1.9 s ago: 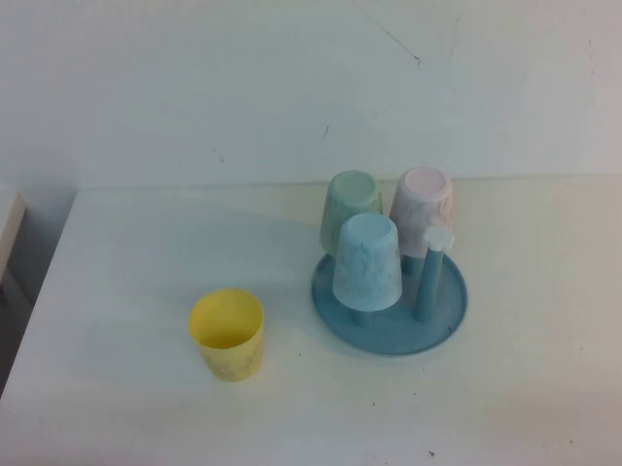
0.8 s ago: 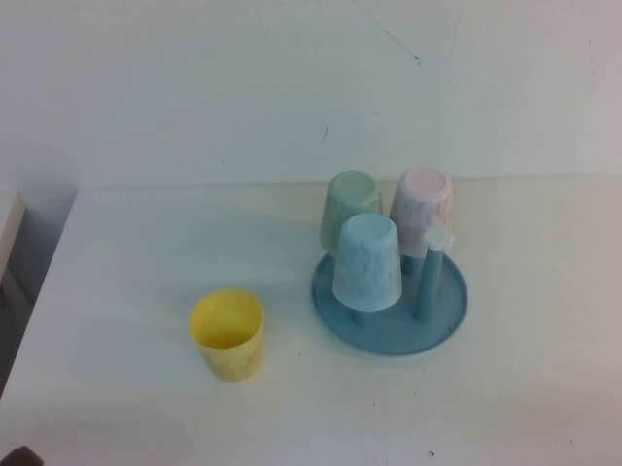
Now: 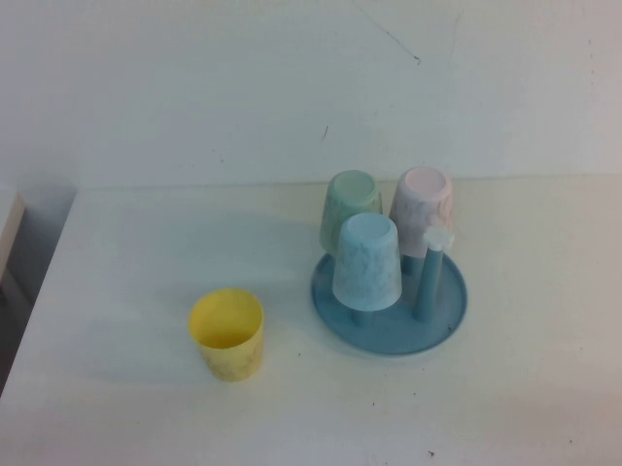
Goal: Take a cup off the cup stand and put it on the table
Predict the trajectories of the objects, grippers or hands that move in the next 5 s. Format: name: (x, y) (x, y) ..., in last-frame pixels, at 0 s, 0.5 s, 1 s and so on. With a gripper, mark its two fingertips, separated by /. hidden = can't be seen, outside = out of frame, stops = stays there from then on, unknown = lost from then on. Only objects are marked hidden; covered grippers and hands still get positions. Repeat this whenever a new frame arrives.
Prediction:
light blue cup: (367, 262) (367, 262) (367, 262) (367, 262) (367, 262) (366, 263) (360, 252) (342, 183) (297, 266) (324, 319) (385, 320)
robot's left gripper: outside (87, 382)/(87, 382) (196, 266)/(196, 266) (318, 243)/(320, 245) (329, 232)/(390, 252) (344, 241)/(403, 257) (347, 238)/(395, 252) (322, 142)/(380, 160) (277, 216)/(338, 236) (245, 353)/(310, 340) (354, 294)/(393, 234)

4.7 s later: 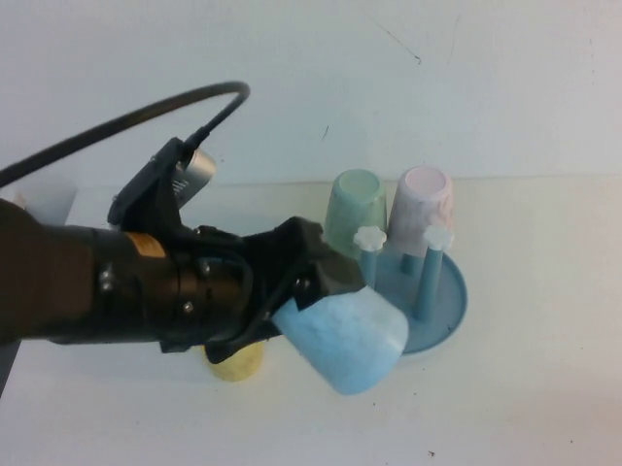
light blue cup: (343, 333) (412, 311) (468, 291) (465, 279) (457, 264) (458, 259) (459, 255) (459, 252) (486, 251) (553, 250) (620, 249)
robot's left gripper: (301, 318)/(357, 281) (391, 265)/(415, 195) (441, 308)/(465, 241) (435, 287)/(457, 219) (428, 281)/(447, 213) (429, 277)/(449, 209) (426, 269)/(450, 205) (422, 260)/(451, 201) (402, 254)/(441, 199) (297, 203)/(299, 200) (175, 157)/(175, 157)
robot's right gripper: outside outside (601, 389)/outside (503, 322)/(520, 291) (466, 274)/(471, 260) (466, 269)/(466, 266) (465, 269)/(466, 267) (465, 270)/(466, 268) (469, 267)/(469, 265) (562, 274)/(563, 272) outside

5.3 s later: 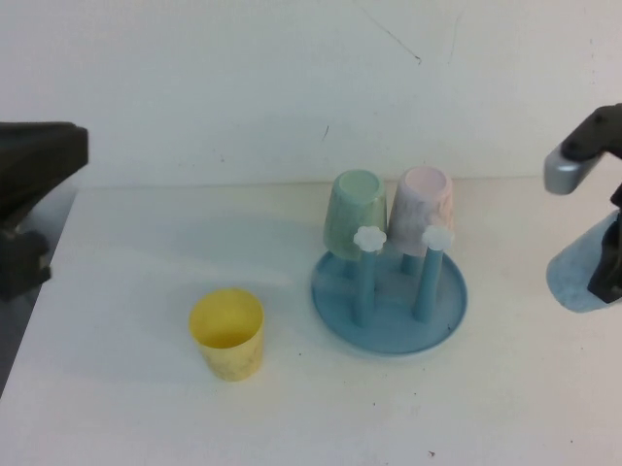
light blue cup: (595, 266) (593, 284) (580, 304) stops
robot's left gripper: (86, 141)/(86, 141) outside (46, 262)/(47, 262) (35, 249)/(35, 249) outside outside (5, 456)/(5, 456) (8, 464)/(8, 464) stops
robot's right gripper: (599, 279)/(601, 277) (592, 299)/(593, 297) (577, 318)/(578, 315) (556, 306)/(573, 278) (524, 263)/(534, 242) (615, 325)/outside outside outside outside outside outside

